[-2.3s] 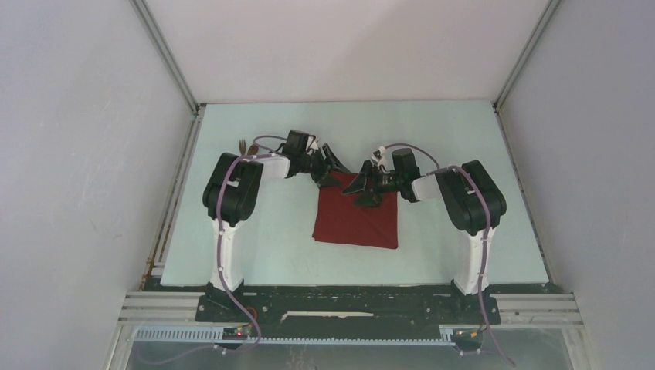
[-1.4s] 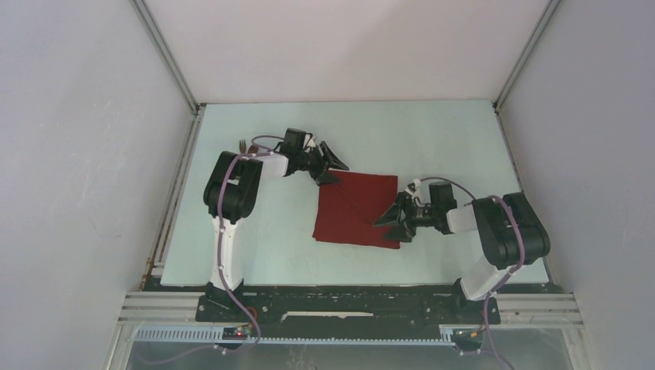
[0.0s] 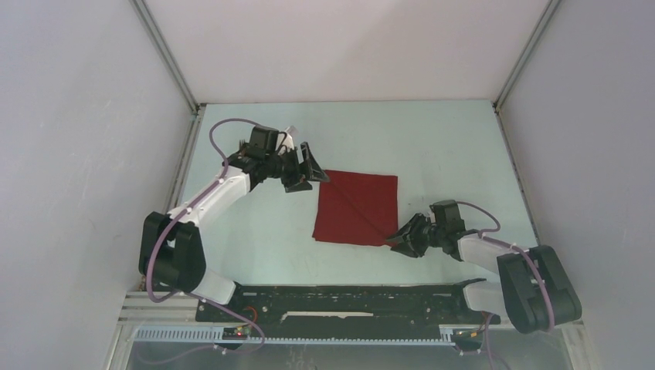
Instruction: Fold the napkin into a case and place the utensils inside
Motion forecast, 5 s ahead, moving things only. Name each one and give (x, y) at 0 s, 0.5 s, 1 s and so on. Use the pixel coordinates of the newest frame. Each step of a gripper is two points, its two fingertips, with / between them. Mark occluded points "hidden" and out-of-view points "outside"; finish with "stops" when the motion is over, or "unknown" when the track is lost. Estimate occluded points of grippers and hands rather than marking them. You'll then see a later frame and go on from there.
dark red napkin: (356, 210) (358, 210) (362, 210) (366, 195) (367, 191) (367, 191) (367, 191) (364, 196) (359, 208) (358, 215) (358, 214)
robot's left gripper: (312, 187)/(328, 179) (312, 186)/(328, 179) (312, 186)/(328, 178) (316, 174)/(333, 167) (311, 178)/(328, 177) (311, 186)/(323, 184) (314, 185)/(323, 184) (317, 191)/(317, 191) (320, 241)/(320, 241) (314, 242)/(323, 236) (319, 255)/(323, 253)
robot's right gripper: (386, 240)/(391, 248) (392, 244)/(392, 244) (400, 240)/(400, 240) (415, 185)/(424, 193) (401, 198)/(415, 204) (399, 210)/(412, 215) (397, 207)/(410, 212) (394, 208)/(407, 213) (393, 212)/(407, 217) (394, 236)/(407, 243) (396, 234)/(408, 241)

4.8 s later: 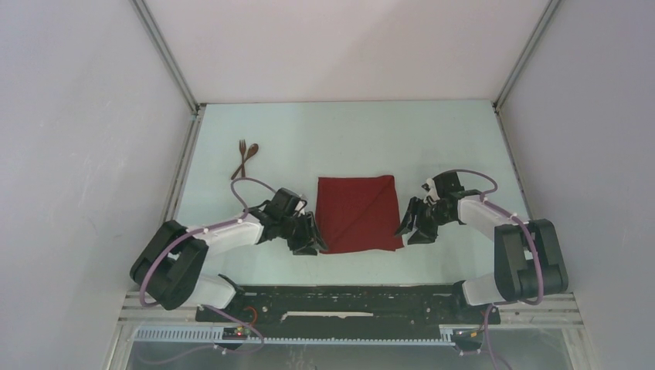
robot's left gripper: (317, 252)/(327, 248) (321, 252)/(321, 252) (315, 242)/(315, 242) (311, 245)/(314, 244) (316, 235)/(318, 234) (327, 218)/(327, 218) (320, 208)/(328, 203) (305, 234)/(313, 229) (323, 240)/(324, 239) (324, 252)/(329, 248) (274, 228)/(288, 217)
robot's right gripper: (395, 235)/(407, 242) (397, 233)/(408, 240) (396, 232)/(407, 239) (391, 233)/(403, 240) (374, 231)/(388, 239) (370, 232)/(384, 239) (345, 218)/(361, 223) (348, 224)/(365, 228) (351, 222)/(367, 226) (348, 238)/(366, 236) (328, 244)/(340, 240)

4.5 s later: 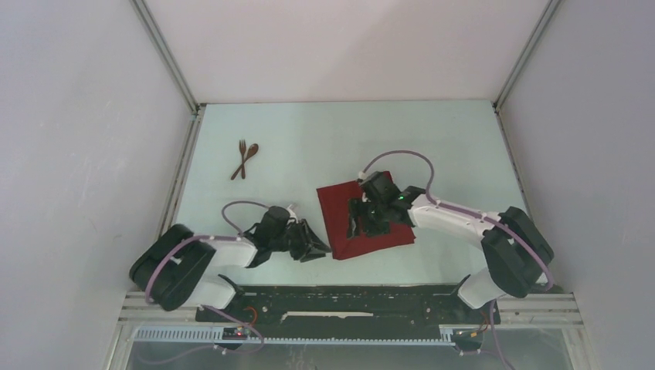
dark red napkin: (364, 216) (364, 216) (364, 216) (364, 216) (364, 216) (363, 215) (362, 214) (362, 214) (362, 214) (362, 214) (326, 223)
robot's left gripper: (325, 253)/(330, 249) (275, 228)/(289, 217) (261, 234)/(278, 223) (253, 236)/(271, 225) (251, 235)/(269, 223) (265, 232)/(282, 219) (302, 223)/(313, 205) (318, 207)/(325, 196) (321, 198)/(324, 194) (323, 196)/(323, 196) (289, 186)/(289, 186)
robot's right gripper: (348, 237)/(366, 236) (327, 244)/(340, 239) (329, 248)/(342, 243) (331, 252)/(342, 247) (336, 249)/(336, 249) (333, 238)/(333, 238) (333, 242)/(333, 242) (333, 237)/(333, 237) (333, 237)/(333, 237) (332, 239)/(332, 239) (306, 245)/(306, 245)

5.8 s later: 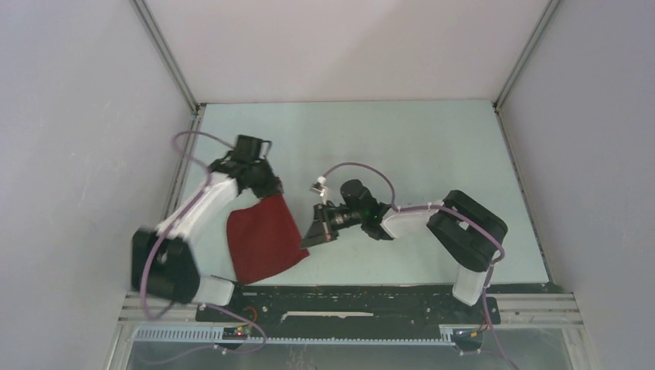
dark red napkin: (265, 238) (299, 222) (315, 222) (315, 222) (315, 222) (315, 222) (314, 223) (314, 223) (314, 223) (334, 221) (345, 220)
robot's left gripper: (280, 190)/(280, 190) (334, 192)/(334, 192) (337, 174)/(352, 170) (346, 248)/(357, 249) (347, 250)/(354, 251) (350, 253)/(350, 253) (355, 254)/(355, 254) (347, 251)/(356, 253) (303, 223)/(317, 222) (285, 211)/(298, 207) (308, 205)/(313, 202)
robot's right gripper: (299, 248)/(299, 248) (337, 246)/(337, 246) (363, 251)/(372, 254) (363, 250)/(366, 251) (359, 254)/(362, 256) (355, 256)/(360, 258) (355, 258)/(355, 258) (357, 254)/(365, 258) (352, 256)/(354, 257) (384, 244)/(384, 244) (403, 208)/(422, 209)

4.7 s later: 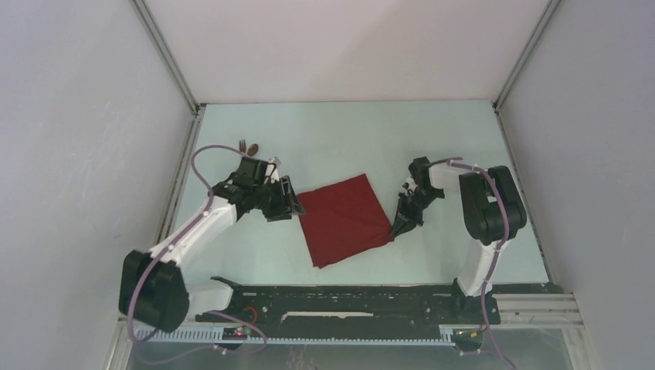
dark red napkin: (344, 221) (345, 220) (344, 220) (344, 220) (345, 219) (347, 218) (349, 216) (351, 214) stops
robot's left gripper: (291, 216)/(304, 212) (308, 195)/(309, 194) (295, 198)/(300, 193) (272, 178)/(282, 170) (265, 195)/(275, 187) (271, 215)/(285, 201) (292, 212)/(301, 196) (300, 205)/(305, 194) (313, 189)/(315, 186) (331, 186)/(334, 182) (331, 189)/(342, 180)
robot's right gripper: (391, 235)/(393, 236) (353, 210)/(374, 205) (303, 251)/(320, 242) (311, 262)/(326, 254) (322, 259)/(327, 257) (325, 254)/(325, 254) (329, 239)/(329, 239) (340, 236)/(340, 236) (350, 237)/(350, 237) (356, 242)/(356, 242) (358, 243)/(358, 243)

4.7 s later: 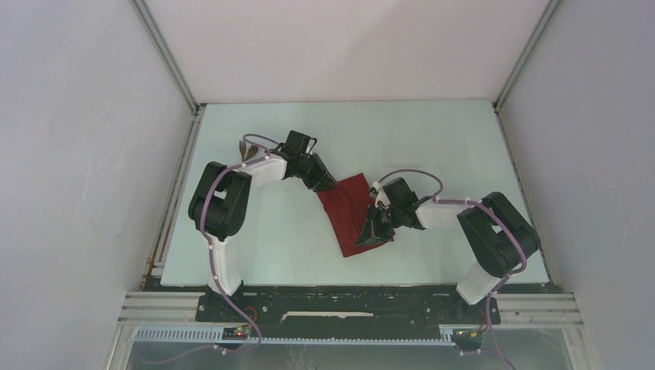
robot's left gripper: (333, 188)/(338, 184) (330, 187)/(342, 178) (334, 182)/(334, 182) (338, 181)/(338, 181) (339, 183)/(339, 183) (339, 183)/(339, 183) (339, 183)/(339, 183) (339, 183)/(339, 183) (338, 183)/(340, 180) (338, 178)/(349, 171) (334, 232)/(350, 233)
robot's right gripper: (357, 244)/(357, 244) (359, 242)/(359, 242) (359, 242)/(359, 242) (360, 243)/(361, 243) (341, 222)/(353, 222) (321, 221)/(330, 223) (319, 213)/(326, 215) (330, 241)/(337, 242) (353, 247)/(363, 249) (392, 216)/(402, 222) (384, 236)/(384, 236)

